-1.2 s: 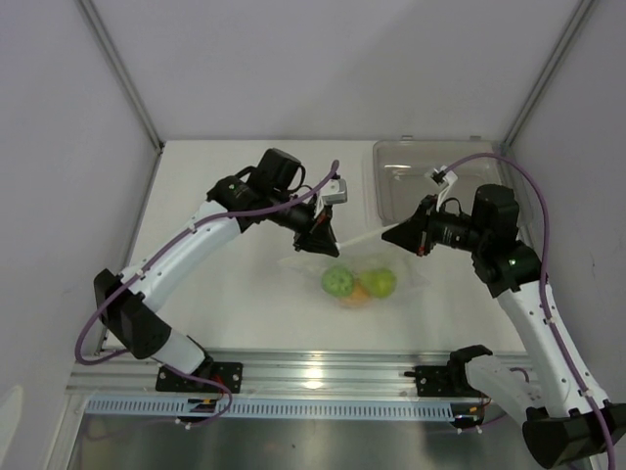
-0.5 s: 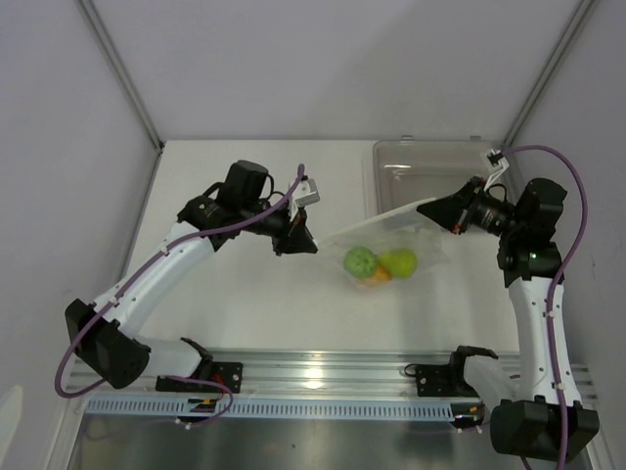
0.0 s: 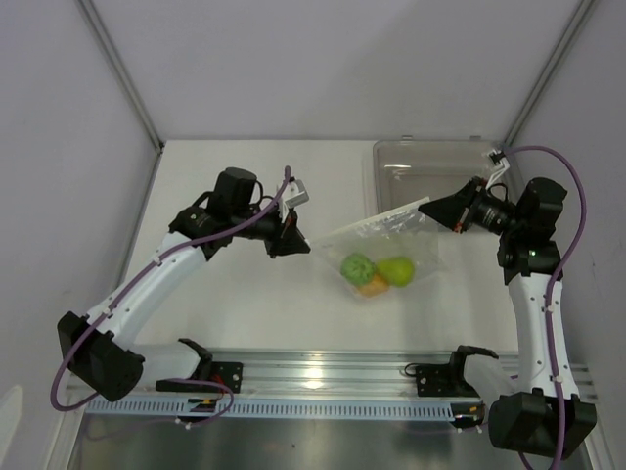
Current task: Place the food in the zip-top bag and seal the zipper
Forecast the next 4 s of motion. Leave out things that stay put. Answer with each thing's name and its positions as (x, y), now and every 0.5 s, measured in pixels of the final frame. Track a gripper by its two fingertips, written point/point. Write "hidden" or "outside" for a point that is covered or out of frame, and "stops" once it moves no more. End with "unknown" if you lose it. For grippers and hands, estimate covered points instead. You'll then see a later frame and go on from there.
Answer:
clear zip-top bag: (379, 249) (352, 251) (322, 250) (308, 211) (304, 200) (302, 194) stops
round bumpy green fruit: (357, 268) (332, 260) (298, 255) (283, 212) (289, 206) (294, 202) stops
yellow-green pear: (395, 270) (366, 262) (330, 268) (311, 226) (313, 218) (315, 213) stops
orange fruit: (372, 283) (346, 271) (304, 275) (282, 232) (281, 225) (280, 218) stops
robot's left gripper: (309, 248)/(309, 248) (303, 248)/(303, 248) (275, 222)/(276, 223) (273, 183)/(274, 183) (267, 159)/(277, 160) (261, 152)/(277, 153) (261, 149)/(278, 150) (261, 193)/(279, 194) (266, 232)/(288, 236)
robot's right gripper: (421, 205)/(421, 205) (384, 219)/(384, 219) (356, 216)/(356, 216) (338, 179)/(338, 179) (341, 168)/(341, 168) (333, 149)/(349, 154) (340, 153)/(364, 157) (379, 193)/(412, 197) (403, 241)/(437, 249)

